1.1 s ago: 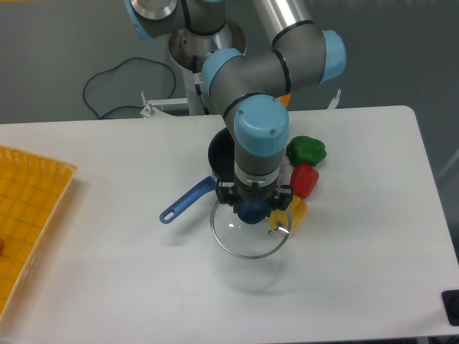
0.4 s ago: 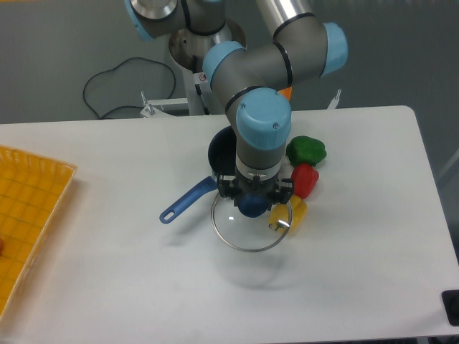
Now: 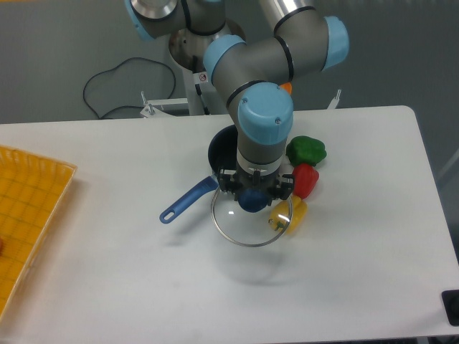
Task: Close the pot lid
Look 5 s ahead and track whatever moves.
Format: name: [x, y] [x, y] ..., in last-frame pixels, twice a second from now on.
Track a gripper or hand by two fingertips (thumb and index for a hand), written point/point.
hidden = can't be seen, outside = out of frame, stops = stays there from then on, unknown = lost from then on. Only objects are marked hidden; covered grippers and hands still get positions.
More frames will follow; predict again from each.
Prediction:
glass lid with blue knob: [252, 214] [254, 196] [256, 181] [260, 168] [263, 154] [261, 151] [260, 147] [257, 144] [254, 143] [251, 145] [248, 146]
gripper: [262, 202]/[244, 199] [265, 187]/[248, 184] [267, 168]/[250, 164] [269, 158]/[253, 153] [272, 145]/[256, 140] [272, 142]/[256, 137] [268, 141]/[253, 136] [265, 138]/[250, 133] [261, 139]/[246, 134] [257, 141]/[242, 136] [255, 145]/[240, 139]

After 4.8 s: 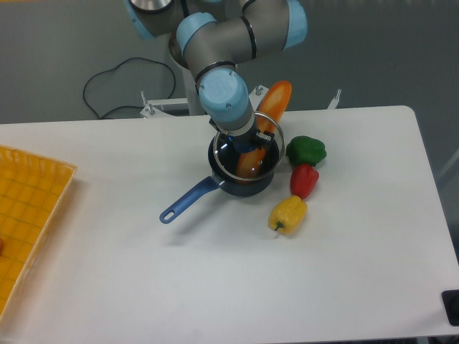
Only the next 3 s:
glass lid with blue knob: [248, 146] [248, 146] [250, 145] [250, 145] [249, 146] [208, 179] [168, 213]
dark saucepan with blue handle: [234, 168] [234, 168] [234, 168] [234, 168] [234, 168] [194, 201] [154, 234]
orange baguette: [263, 131] [263, 131] [263, 133] [263, 132] [263, 132] [224, 164] [185, 196]
hand on the left: outside outside [12, 332]/[1, 330] [31, 335]/[1, 330] [171, 231]/[154, 211] [136, 264]/[122, 245] [101, 296]/[89, 279]
gripper: [255, 144]/[240, 138] [258, 145]/[237, 137] [262, 146]/[234, 136] [264, 147]/[233, 135] [276, 152]/[239, 140] [299, 161]/[258, 151] [309, 167]/[267, 153]

